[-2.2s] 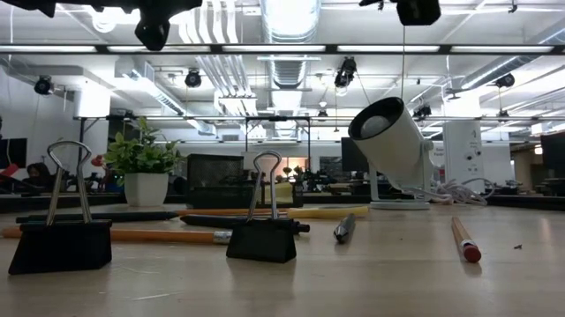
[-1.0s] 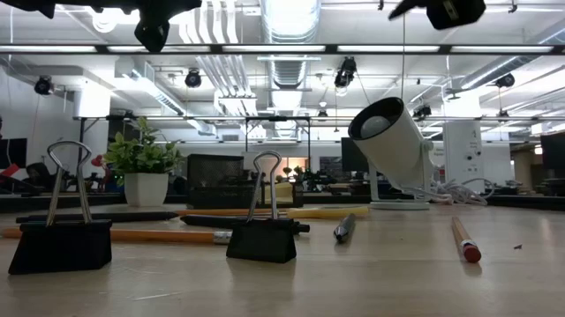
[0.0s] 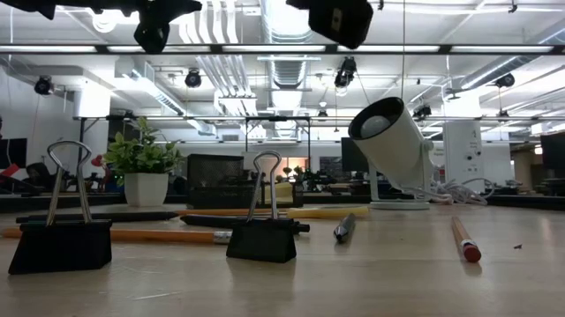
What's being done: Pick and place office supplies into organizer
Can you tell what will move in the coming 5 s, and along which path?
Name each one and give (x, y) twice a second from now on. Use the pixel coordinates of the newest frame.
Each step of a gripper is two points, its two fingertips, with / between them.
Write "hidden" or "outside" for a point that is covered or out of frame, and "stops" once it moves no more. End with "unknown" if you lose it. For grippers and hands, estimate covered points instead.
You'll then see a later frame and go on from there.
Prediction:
black binder clip: (262, 224) (262, 224) (262, 224) (262, 224) (262, 224) (262, 224) (262, 224) (262, 224) (258, 224) (259, 186) (261, 139)
robot's right gripper: outside/(291, 5) (300, 1)/(298, 49) (285, 3)/(291, 52) (248, 1)/(265, 45) (231, 61)/(256, 106) (249, 118)/(277, 154) (243, 172)/(273, 194) (254, 178)/(273, 193) (263, 185)/(266, 187) (265, 152)/(266, 152) (278, 76)/(278, 76)

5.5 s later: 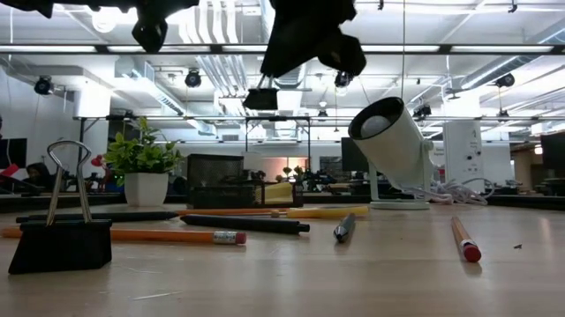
black binder clip: (262, 92) (262, 111) (263, 123) (258, 123) (250, 119) (244, 128) (240, 145) (239, 156) (237, 167) (236, 176) (237, 181)
robot's left gripper: outside outside outside outside (180, 8)/outside (158, 18)/outside outside stops
robot's right gripper: (268, 76)/(268, 76) (263, 99)/(263, 99) (265, 111)/(265, 111) (264, 115)/(264, 115) (251, 106)/(251, 106) (245, 101)/(245, 101) (243, 134)/(243, 134) (244, 152)/(244, 152) (241, 153)/(241, 153) (238, 164)/(238, 164) (242, 170)/(243, 170)

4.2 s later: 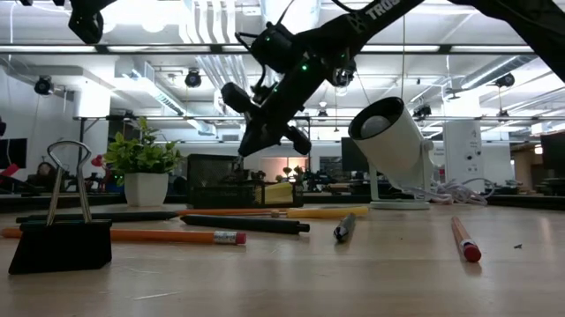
black binder clip: (237, 172) (236, 178) (238, 182) (240, 180) (240, 184) (240, 189) (240, 191) stops
robot's right gripper: (238, 155)/(238, 155) (239, 165)/(239, 165) (243, 170)/(243, 170) (242, 166)/(242, 166) (240, 167)/(240, 167) (241, 176)/(241, 176) (238, 175)/(241, 176) (228, 158)/(235, 161) (204, 106)/(209, 110) (232, 94)/(239, 98) (243, 64)/(249, 69)

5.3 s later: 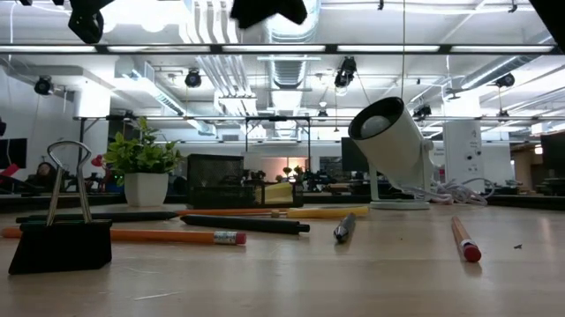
robot's left gripper: outside outside outside outside (139, 1)/outside (140, 3)/outside (141, 6)/outside stops
robot's right gripper: (235, 22)/(240, 29) outside outside outside outside/(358, 3) outside (421, 20)/(397, 30) (472, 48)/(431, 61) (470, 97)/(429, 107) (442, 118)/(400, 121) (473, 180)/(427, 180)

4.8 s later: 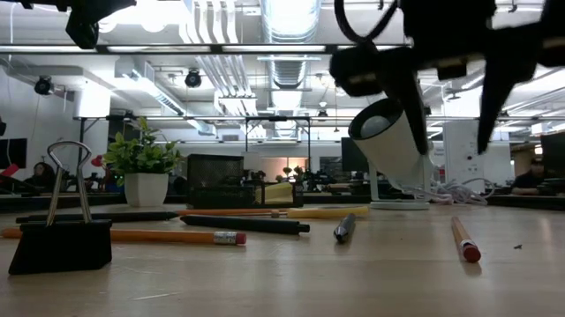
orange pencil with red eraser: (464, 240) (464, 240) (464, 240) (464, 240) (464, 240) (462, 239) (448, 239) (447, 237) (429, 215) (380, 170) (301, 107)
robot's right gripper: (475, 156)/(427, 158) (471, 196)/(424, 193) (489, 231)/(441, 226) (491, 237)/(444, 232) (485, 234)/(439, 231) (461, 243)/(423, 242) (460, 250)/(439, 249) (456, 260)/(455, 260) (447, 235)/(447, 235) (386, 171)/(386, 171) (292, 104)/(292, 104)

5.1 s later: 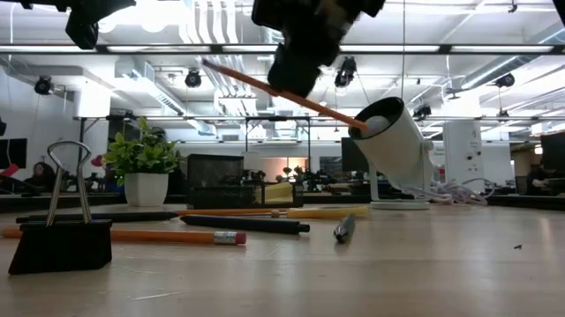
orange pencil with red eraser: (285, 94) (256, 85) (226, 75) (228, 72) (234, 71) (232, 76) (231, 82) (219, 97) (218, 100) (211, 108) (200, 118)
robot's right gripper: (273, 92)/(273, 92) (224, 69)/(224, 69) (214, 64)/(214, 64) (219, 58)/(219, 58) (228, 58)/(228, 58) (229, 71)/(229, 71) (232, 68)/(232, 68) (212, 87)/(212, 87) (212, 83)/(212, 83) (210, 99)/(210, 99) (195, 100)/(196, 100)

